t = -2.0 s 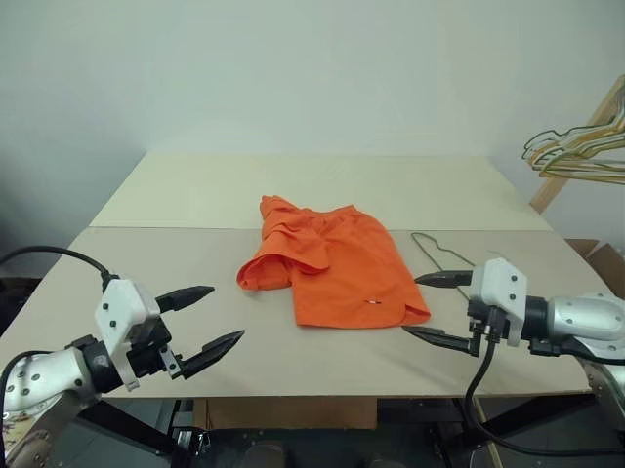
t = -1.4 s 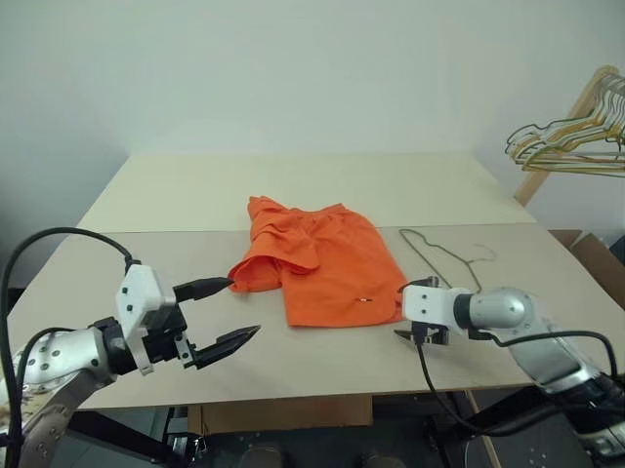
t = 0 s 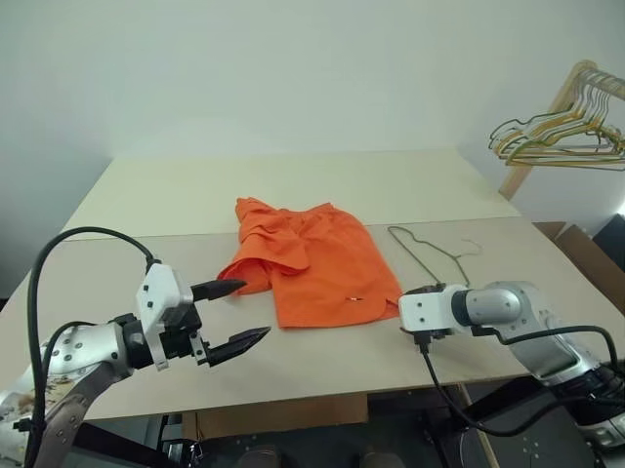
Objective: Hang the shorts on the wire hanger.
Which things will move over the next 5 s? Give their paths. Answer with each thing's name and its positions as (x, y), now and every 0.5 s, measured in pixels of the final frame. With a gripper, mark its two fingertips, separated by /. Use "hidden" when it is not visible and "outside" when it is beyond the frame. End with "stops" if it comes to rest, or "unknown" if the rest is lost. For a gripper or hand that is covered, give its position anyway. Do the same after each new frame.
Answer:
orange shorts: (312, 266) (312, 266) (312, 266) (275, 275) (276, 276) (273, 279) (261, 280) (250, 283) (239, 285) (240, 289) (273, 294)
left gripper: (247, 283)/(271, 328) (247, 285)/(272, 329) (247, 287)/(272, 331) (249, 288)/(272, 334) (265, 294)/(286, 340) (295, 311)/(315, 350) (289, 321)/(311, 349) (255, 330)/(269, 350) (221, 339)/(226, 351) (205, 343)/(209, 352) (210, 334)/(212, 344)
right gripper: (402, 294)/(400, 329) (395, 284)/(397, 317) (396, 303)/(397, 311) (313, 327)/(314, 334) (328, 315)/(333, 337) (369, 304)/(376, 348) (371, 294)/(375, 337) (351, 273)/(354, 313) (331, 252)/(334, 289) (321, 267)/(324, 273) (372, 290)/(375, 292)

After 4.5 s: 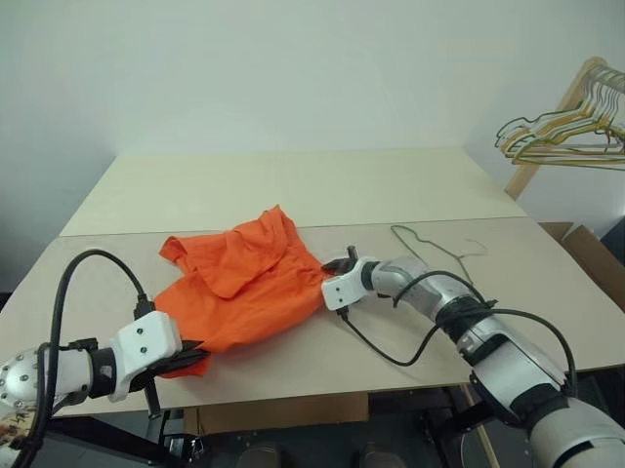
orange shorts: (240, 289) (273, 294) (279, 232) (281, 80) (289, 216) (275, 270) (279, 312) (287, 327) (284, 328) (280, 329) (279, 330)
olive green wire hanger: (444, 265) (449, 268) (433, 261) (430, 259) (406, 250) (417, 259) (427, 265) (428, 266) (424, 264) (411, 272) (411, 236)
left gripper: (205, 343)/(209, 352) (210, 334)/(212, 344) (224, 179)/(225, 186) (173, 46)/(175, 48) (224, 248)/(224, 255) (219, 332)/(221, 341) (214, 381)/(208, 410) (220, 333)/(207, 397) (263, 271)/(267, 327) (272, 264)/(279, 318) (272, 258)/(279, 313)
right gripper: (321, 267)/(324, 273) (372, 290)/(375, 292) (363, 191)/(364, 197) (358, 58)/(360, 64) (366, 218)/(368, 223) (368, 275)/(369, 279) (392, 314)/(398, 329) (419, 314)/(431, 349) (450, 298)/(453, 308) (455, 290)/(456, 295) (453, 263)/(455, 268)

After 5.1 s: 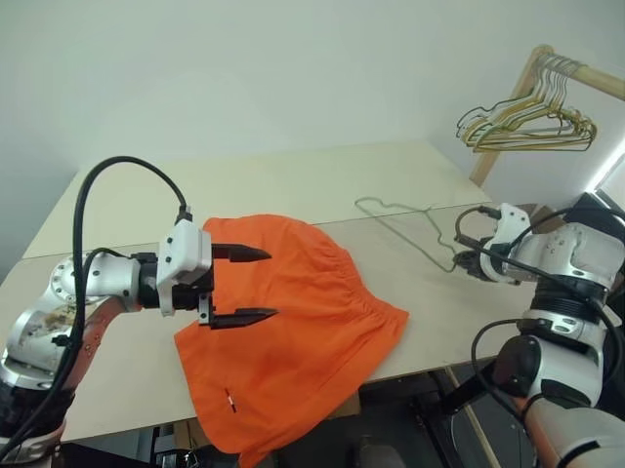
olive green wire hanger: (412, 226) (350, 205) (322, 207) (311, 183) (311, 191) (312, 219) (321, 246) (362, 260) (403, 273) (442, 288) (444, 298)
left gripper: (272, 256)/(279, 311) (253, 174)/(274, 216) (261, 193)/(276, 232) (271, 221)/(278, 254) (271, 234)/(273, 242) (269, 246)/(270, 250) (266, 255)/(268, 263) (265, 240)/(269, 263) (263, 225)/(270, 262) (267, 229)/(274, 275) (274, 240)/(281, 286)
right gripper: (453, 256)/(454, 261) (429, 193)/(430, 197) (410, 176)/(411, 180) (409, 156)/(409, 161) (408, 162)/(407, 167) (403, 193)/(397, 220) (392, 236)/(391, 277) (415, 278)/(414, 303) (437, 320)/(436, 329) (465, 350)/(464, 353) (466, 361)/(466, 365)

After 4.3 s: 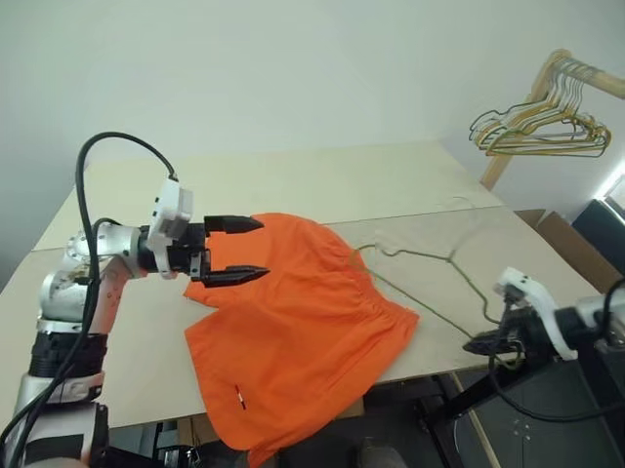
orange shorts: (291, 328) (283, 335) (276, 343) (271, 347) (271, 347) (270, 345) (271, 342) (263, 341) (262, 340) (257, 338) (253, 336)
olive green wire hanger: (441, 284) (443, 294) (444, 305) (438, 315) (428, 322) (403, 323) (381, 307) (368, 306) (366, 305) (349, 292) (332, 278)
left gripper: (265, 225)/(270, 270) (271, 236)/(278, 282) (277, 246)/(286, 293) (281, 253)/(289, 300) (279, 252)/(287, 300) (277, 252)/(285, 300) (274, 252)/(282, 300) stops
right gripper: (464, 345)/(463, 348) (466, 357)/(465, 360) (468, 368)/(467, 372) (464, 378)/(464, 382) (450, 385)/(450, 389) (426, 385)/(426, 389) (401, 365)/(401, 369) (390, 362)/(390, 365) (390, 365)/(390, 369) (368, 347)/(368, 351) (347, 330)/(347, 333)

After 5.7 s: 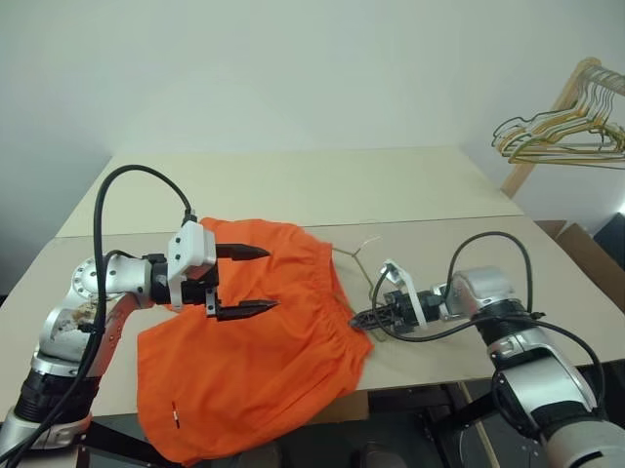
orange shorts: (254, 335) (257, 318) (248, 327) (240, 337) (241, 336) (243, 335) (242, 336) (240, 336) (248, 335) (264, 331) (298, 338)
olive green wire hanger: (332, 273) (338, 217) (322, 224) (307, 237) (307, 235) (308, 232) (307, 231) (311, 230) (309, 228) (305, 224) (292, 260)
left gripper: (270, 254)/(279, 302) (267, 209)/(275, 258) (265, 207)/(266, 254) (260, 224)/(255, 263) (260, 234)/(258, 260) (261, 243)/(262, 256) (260, 250)/(263, 254) (265, 250)/(268, 254) (264, 249)/(267, 254) (261, 249)/(264, 253) (239, 278)/(242, 282)
right gripper: (349, 321)/(349, 325) (364, 278)/(364, 281) (364, 270)/(363, 273) (360, 268)/(359, 273) (404, 250)/(394, 265) (448, 231)/(428, 257) (471, 252)/(446, 277) (367, 320)/(345, 337) (349, 331)/(333, 342) (357, 320)/(355, 323) (395, 303)/(394, 306)

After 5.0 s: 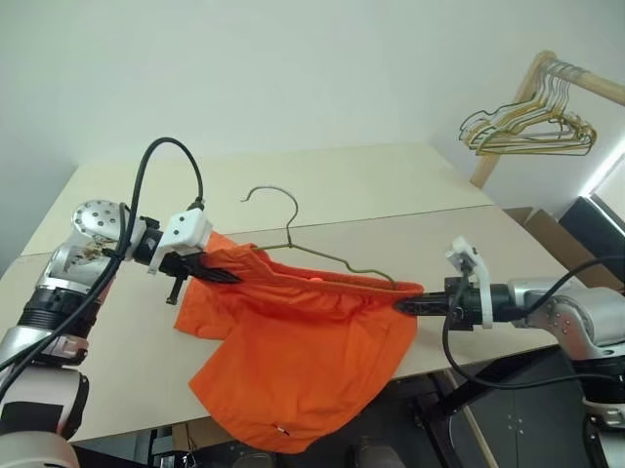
orange shorts: (298, 338) (303, 338) (304, 335) (305, 338) (303, 339) (303, 339) (303, 338) (304, 336) (305, 335) (306, 335) (315, 336)
olive green wire hanger: (292, 260) (295, 280) (312, 278) (315, 279) (316, 278) (317, 278) (321, 275) (331, 273) (336, 276) (341, 278) (352, 283)
left gripper: (239, 278)/(242, 282) (237, 287)/(240, 291) (262, 287)/(265, 291) (264, 288)/(267, 292) (266, 286)/(269, 290) (264, 285)/(267, 289) (260, 276)/(261, 287) (246, 247)/(242, 283) (242, 241)/(238, 265) (238, 235)/(234, 246) (229, 237)/(228, 244)
right gripper: (395, 303)/(394, 306) (402, 305)/(400, 308) (394, 292)/(385, 313) (427, 267)/(412, 297) (325, 245)/(311, 278) (312, 264)/(306, 277) (310, 268)/(307, 274) (322, 266)/(320, 271) (331, 269)/(329, 274) (339, 272)/(337, 277) (349, 277)/(347, 282)

